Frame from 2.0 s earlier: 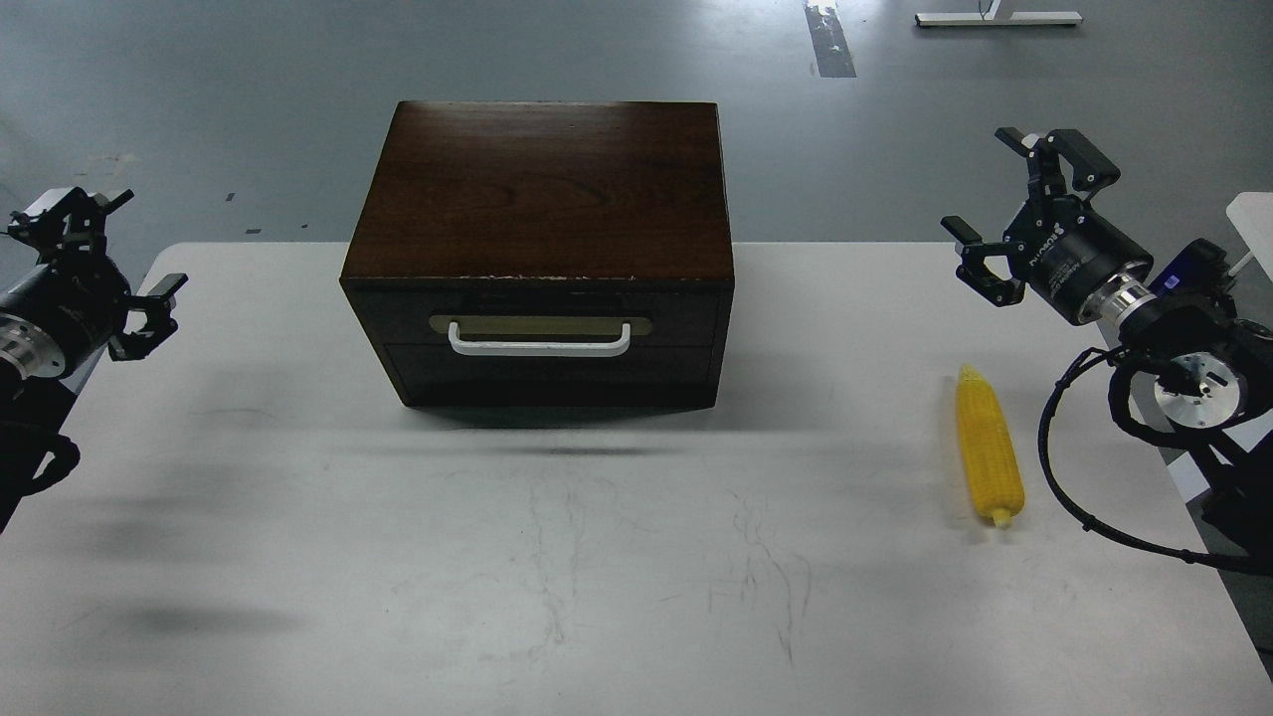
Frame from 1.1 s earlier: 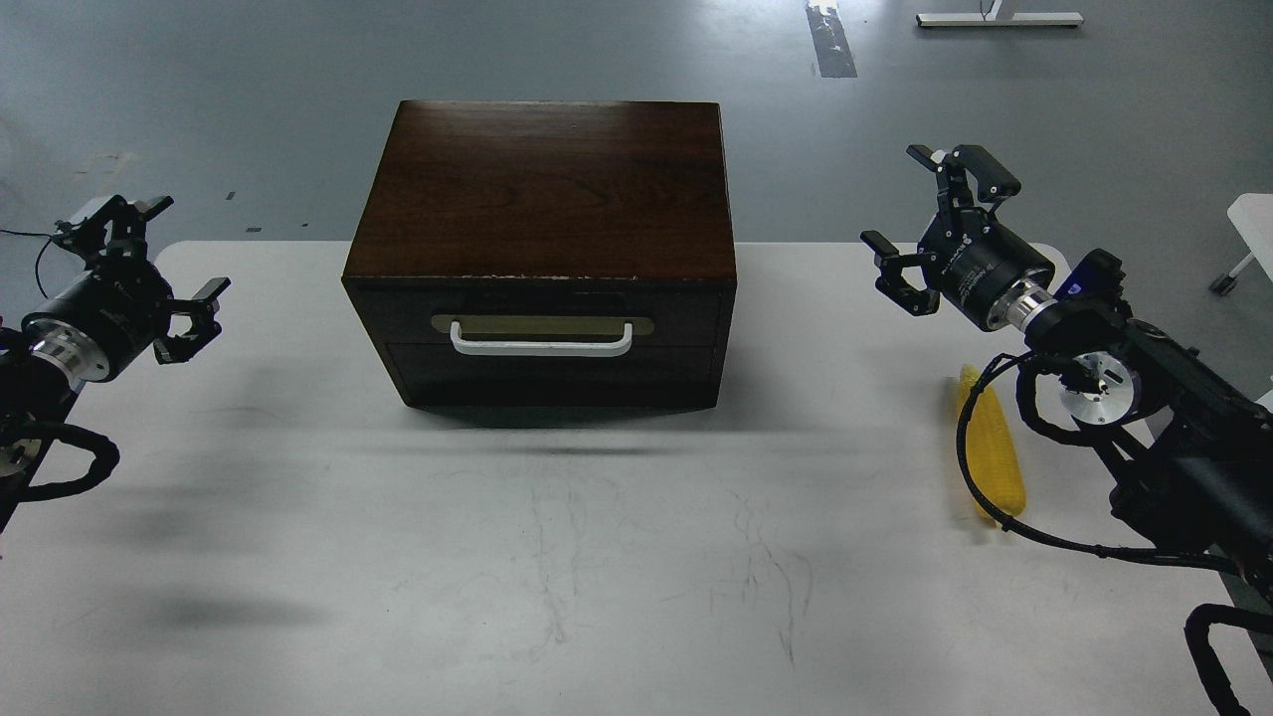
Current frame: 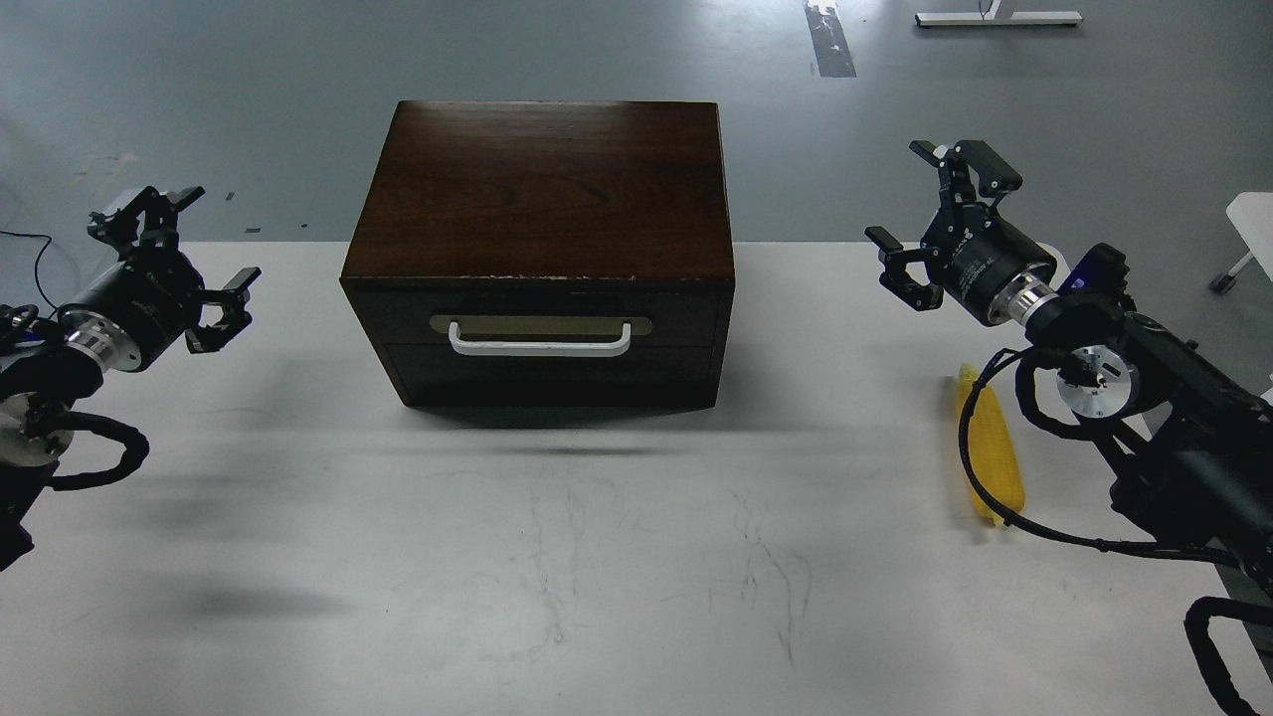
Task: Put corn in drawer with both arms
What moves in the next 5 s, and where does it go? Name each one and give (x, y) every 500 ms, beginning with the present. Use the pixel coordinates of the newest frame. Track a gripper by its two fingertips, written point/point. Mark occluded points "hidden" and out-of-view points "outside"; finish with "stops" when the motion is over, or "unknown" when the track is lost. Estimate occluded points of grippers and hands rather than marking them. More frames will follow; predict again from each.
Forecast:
robot's left gripper: (184, 185)/(242, 259) outside/(113, 88) (320, 62)/(283, 77) (494, 262)/(443, 171) (545, 378)/(524, 273) (547, 428)/(536, 332) (551, 394)/(536, 301) (548, 424)/(534, 335) (550, 412)/(535, 324) (555, 422)/(538, 336) (557, 406)/(538, 321)
robot's right gripper: (916, 147)/(873, 226) (926, 149)/(883, 228) (940, 155)/(896, 233) (958, 175)/(915, 251) (960, 187)/(918, 262) (966, 187)/(923, 262) stops

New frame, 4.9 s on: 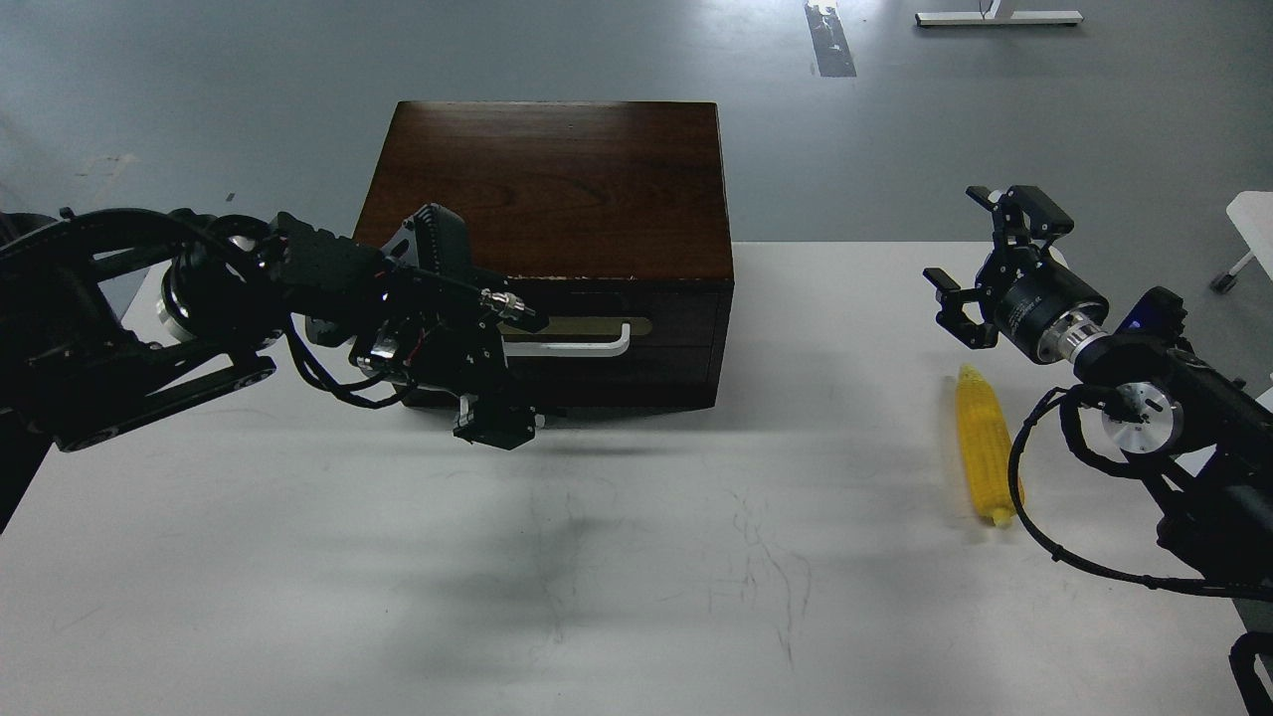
wooden drawer with white handle: (537, 318) (537, 318) (537, 320) (537, 324) (536, 329) (535, 335) (533, 341) (533, 356) (532, 367) (531, 378) (528, 388)
robot's left gripper: (556, 409)/(537, 325) (557, 412)/(537, 329) (556, 417)/(535, 336) (566, 446)/(551, 360) (562, 447)/(546, 361) (560, 469)/(546, 382) (553, 486)/(540, 398) (552, 510)/(542, 417) (547, 546)/(540, 451) (550, 571)/(546, 469) (536, 593)/(531, 492)

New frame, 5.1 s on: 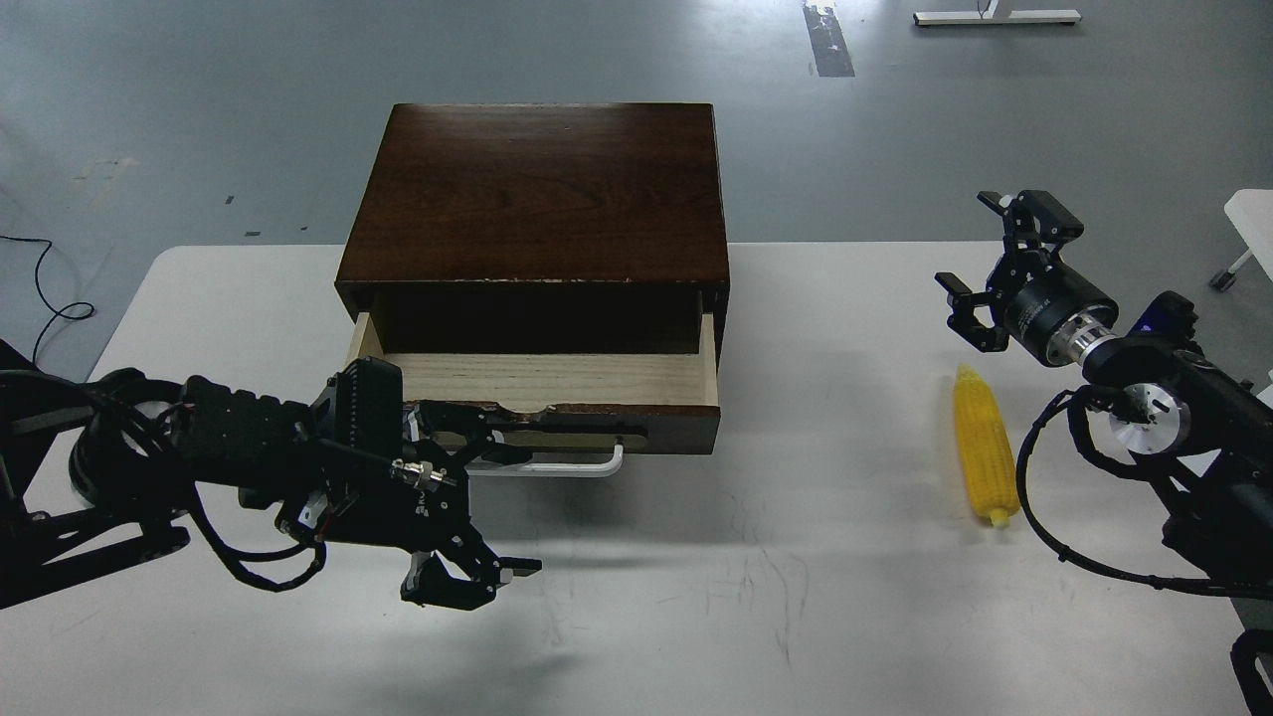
yellow corn cob: (989, 447) (989, 447) (989, 447) (989, 447) (989, 447) (989, 447) (989, 447) (989, 447) (990, 446) (991, 444) (959, 279)
robot's left gripper: (535, 594)/(529, 493) (544, 581)/(539, 478) (555, 557)/(551, 450) (546, 497)/(540, 373) (468, 16)/(428, 13) (225, 54)/(249, 143) (232, 137)/(258, 219) (229, 134)/(254, 217) (233, 133)/(259, 215) (221, 132)/(248, 215) (222, 128)/(248, 211)
robot's right gripper: (985, 198)/(943, 272) (989, 199)/(947, 273) (993, 202)/(951, 275) (995, 206)/(953, 279) (987, 199)/(946, 273) (992, 176)/(978, 253) (1047, 334)/(1116, 344) (983, 393)/(1048, 395) (969, 437)/(1019, 437) (967, 446)/(982, 446) (961, 273)/(969, 272)

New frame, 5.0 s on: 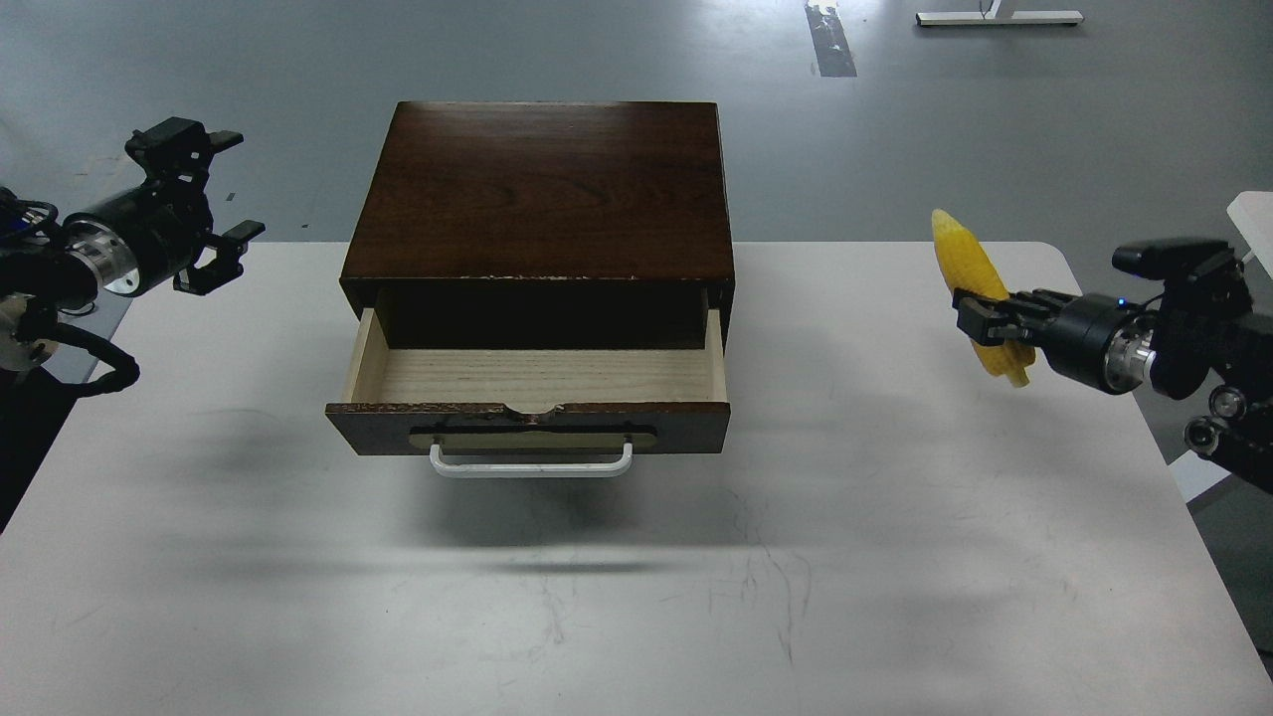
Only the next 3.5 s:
yellow corn cob: (983, 298) (742, 100) (503, 222) (543, 284) (586, 345) (596, 382) stops
robot's left gripper: (224, 129)/(250, 212) (220, 126)/(246, 209) (198, 121)/(226, 206) (188, 123)/(216, 207) (187, 123)/(215, 207) (175, 120)/(204, 205) (169, 111)/(200, 197) (179, 115)/(212, 200)
robot's right gripper: (960, 308)/(968, 307) (780, 126)/(785, 114) (537, 257)/(538, 242) (573, 334)/(577, 310) (609, 372)/(624, 293) (587, 310)/(615, 224) outside/(856, 38) (934, 139)/(906, 224)

